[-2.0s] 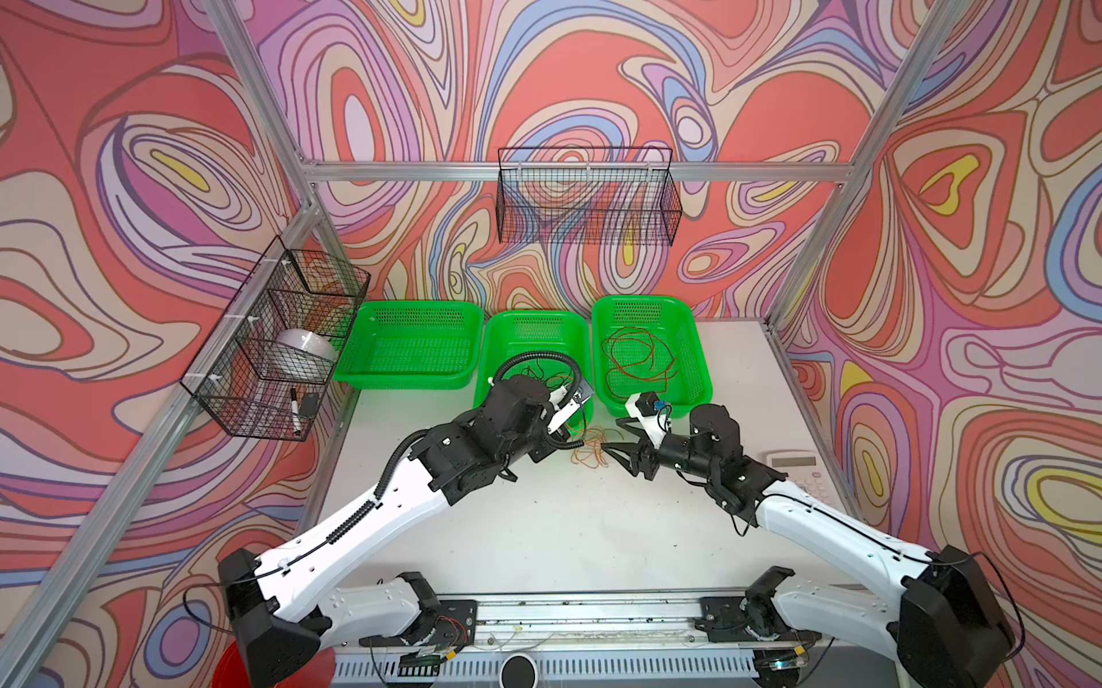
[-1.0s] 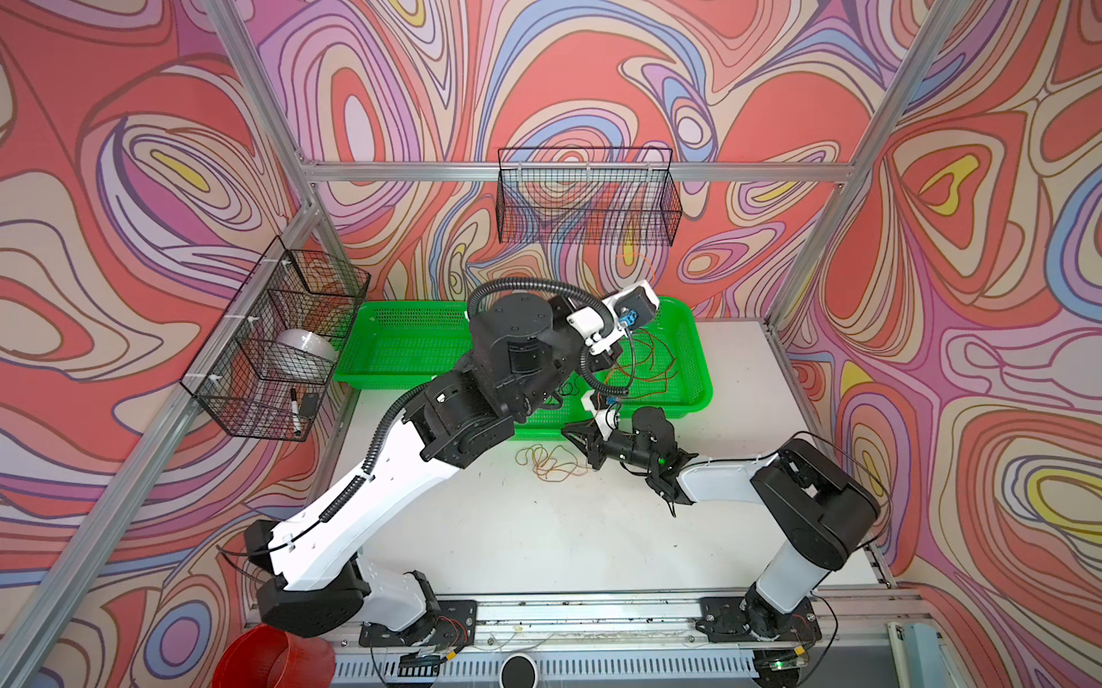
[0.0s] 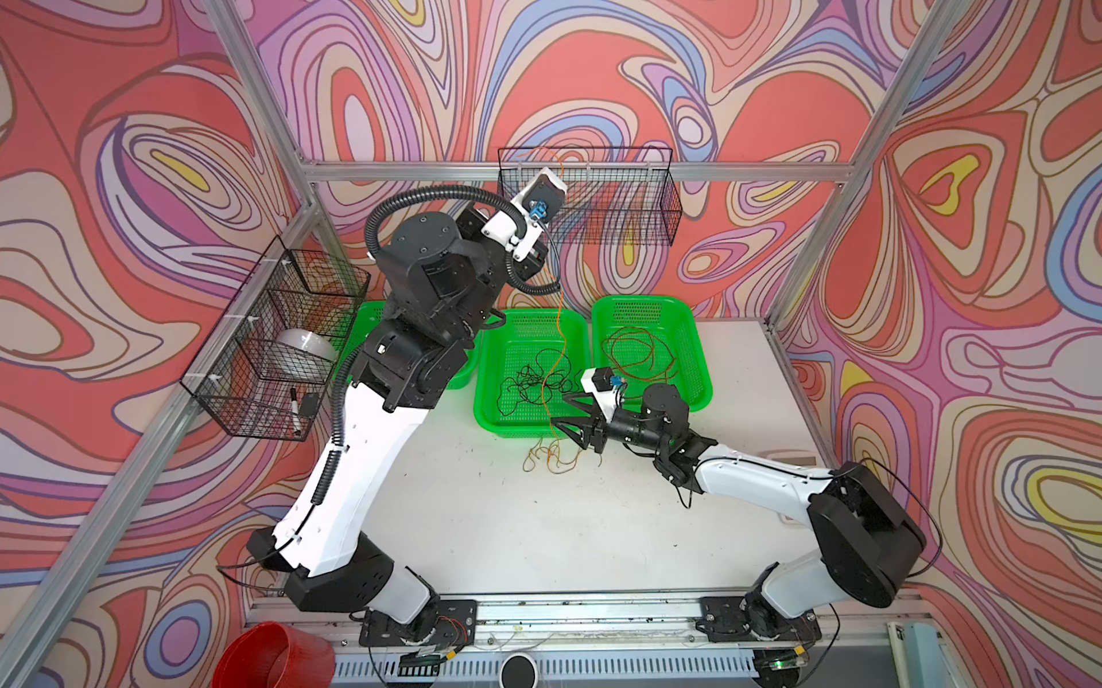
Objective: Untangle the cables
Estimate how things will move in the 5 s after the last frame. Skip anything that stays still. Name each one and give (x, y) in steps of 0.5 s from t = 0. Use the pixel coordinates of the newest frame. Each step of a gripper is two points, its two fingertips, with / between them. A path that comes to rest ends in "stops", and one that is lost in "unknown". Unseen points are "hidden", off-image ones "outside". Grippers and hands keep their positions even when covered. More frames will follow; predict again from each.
orange cable: (558, 375) (556, 360) (544, 322) (552, 352) (576, 395) (566, 413) (543, 417) (493, 359) (450, 316) (442, 334) (446, 351)
orange cable: (551, 456) (561, 454) (587, 451) (594, 452) (580, 454) (584, 461) stops
robot's left gripper: (528, 194)/(528, 195) (532, 202)/(532, 202) (493, 300)/(494, 301) (529, 358)/(540, 369) (570, 388)/(591, 420) (597, 385)/(598, 385) (586, 340)/(587, 341) (521, 222)/(522, 223) (436, 171)/(437, 172) (434, 270)/(436, 270) (412, 299)/(453, 309)
robot's right gripper: (551, 420)/(562, 399) (545, 412)/(545, 412) (571, 342)/(571, 342) (557, 343)/(557, 343) (547, 349)/(547, 349) (549, 346)/(556, 336) (587, 409)/(603, 387) (578, 429)/(592, 413) (565, 421)/(578, 407) (577, 425)/(596, 415) (593, 458)/(609, 452)

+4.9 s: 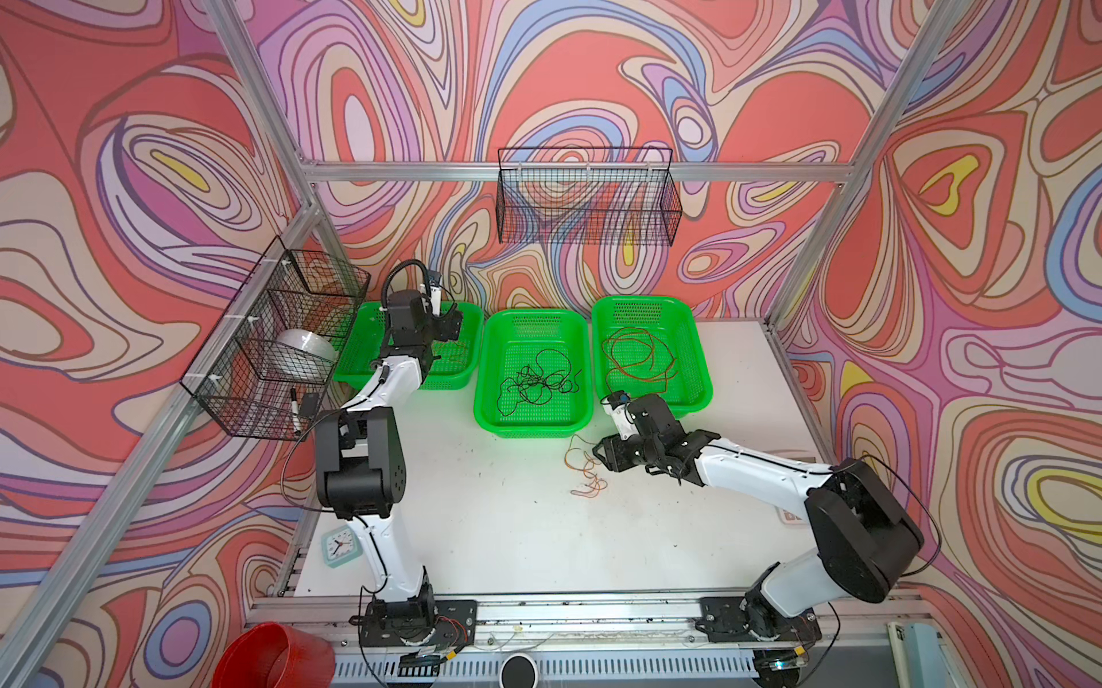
orange cable: (587, 468) (587, 468) (587, 468) (587, 468) (589, 468) (593, 473) (595, 470) (595, 471) (580, 463) (582, 446) (565, 390)
robot's left gripper: (414, 299)/(455, 309) (443, 323)/(479, 342) (549, 438)/(558, 460) (574, 493)/(575, 522) (578, 483)/(579, 505) (582, 476)/(582, 476) (581, 449)/(582, 450) (591, 431)/(592, 432) (577, 396)/(577, 397) (582, 363)/(583, 364) (574, 292)/(575, 293)
robot's right gripper: (593, 451)/(610, 446) (592, 493)/(607, 486) (588, 490)/(599, 488) (588, 462)/(594, 462) (596, 453)/(600, 453) (606, 451)/(621, 443) (599, 457)/(612, 433) (594, 404)/(606, 395) (627, 394)/(631, 391) (581, 437)/(593, 416) (555, 420)/(559, 412)

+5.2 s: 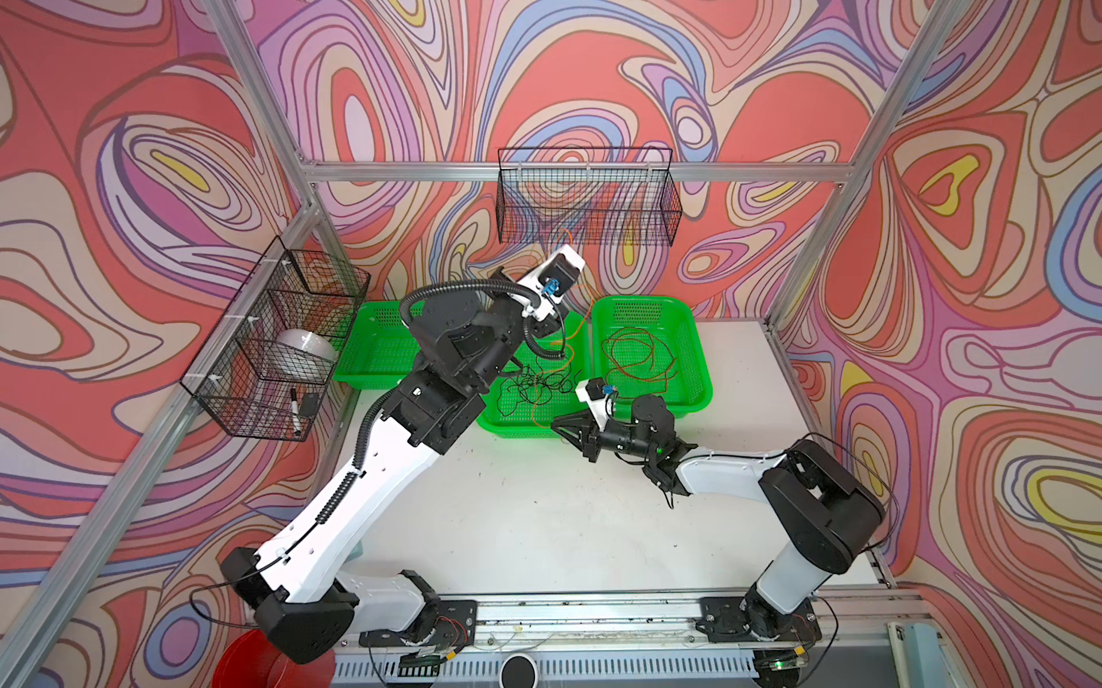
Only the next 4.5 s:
orange cable: (554, 365) (518, 333) (472, 327) (447, 327) (451, 348) (443, 354) stops
robot's left gripper: (560, 253)/(561, 254) (493, 165)/(494, 166) (443, 153)/(444, 154) (403, 179)/(404, 180) (427, 267)/(427, 268) (430, 315)/(430, 315) (404, 333)/(434, 342) (414, 348)/(461, 357) (431, 437)/(472, 441) (430, 413)/(471, 416)
robot's right gripper: (551, 424)/(553, 421) (544, 430)/(546, 427) (557, 431)/(560, 427) (566, 439)/(568, 436) (572, 447)/(574, 444) (582, 451)/(585, 449) (603, 438)/(624, 428) (658, 386)/(701, 379) (691, 423)/(730, 423) (687, 400)/(724, 398)

